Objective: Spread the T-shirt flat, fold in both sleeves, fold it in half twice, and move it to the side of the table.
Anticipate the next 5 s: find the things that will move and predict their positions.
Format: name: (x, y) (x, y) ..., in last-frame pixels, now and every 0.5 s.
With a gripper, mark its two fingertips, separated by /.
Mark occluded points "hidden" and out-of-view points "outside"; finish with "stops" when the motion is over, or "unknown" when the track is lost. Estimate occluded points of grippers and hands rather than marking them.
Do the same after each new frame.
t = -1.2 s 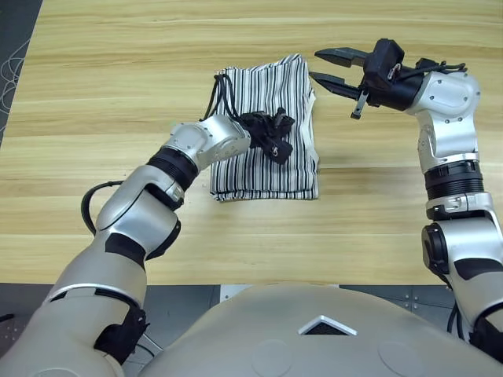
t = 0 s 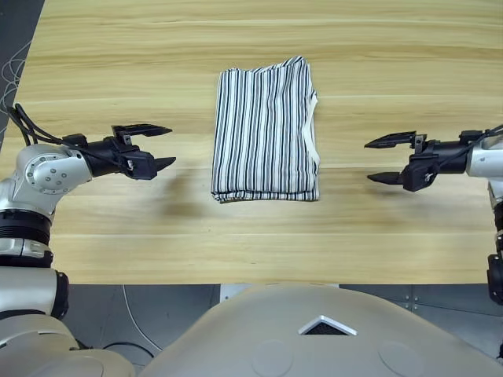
black and white striped T-shirt: (266, 134) (266, 134) (266, 134) (266, 134) (270, 144) (281, 170) (286, 181) (283, 171) (280, 162) (281, 157) (281, 154)
left gripper: (173, 130)/(176, 159) (226, 163)/(222, 182) (230, 169)/(226, 188) (233, 176)/(230, 188) (232, 188)/(231, 193) (234, 203)/(232, 210) (236, 199)/(234, 207) (236, 160)/(234, 168) (231, 125)/(231, 136) (222, 102)/(227, 118) (204, 78)/(213, 97)
right gripper: (364, 146)/(366, 177) (321, 161)/(326, 187) (302, 164)/(307, 186) (297, 172)/(303, 186) (308, 188)/(312, 193) (331, 205)/(336, 213) (339, 199)/(344, 210) (331, 161)/(333, 174) (330, 136)/(330, 150) (331, 127)/(327, 143) (339, 106)/(332, 126)

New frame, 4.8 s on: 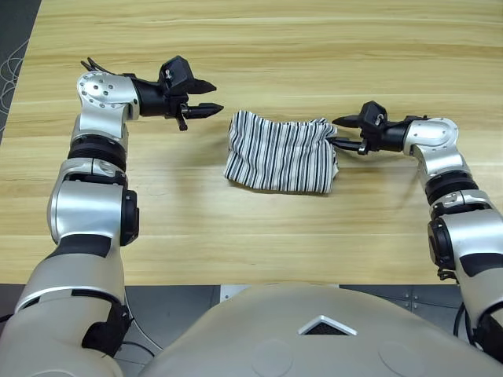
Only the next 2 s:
black and white striped T-shirt: (281, 154) (281, 154) (281, 154) (307, 140) (420, 131)
left gripper: (217, 88)/(224, 107) (192, 67)/(203, 87) (193, 64)/(203, 84) (193, 57)/(204, 78) (177, 21)/(199, 30)
right gripper: (332, 122)/(325, 139) (336, 96)/(330, 117) (289, 119)/(285, 138) (303, 117)/(297, 133) outside

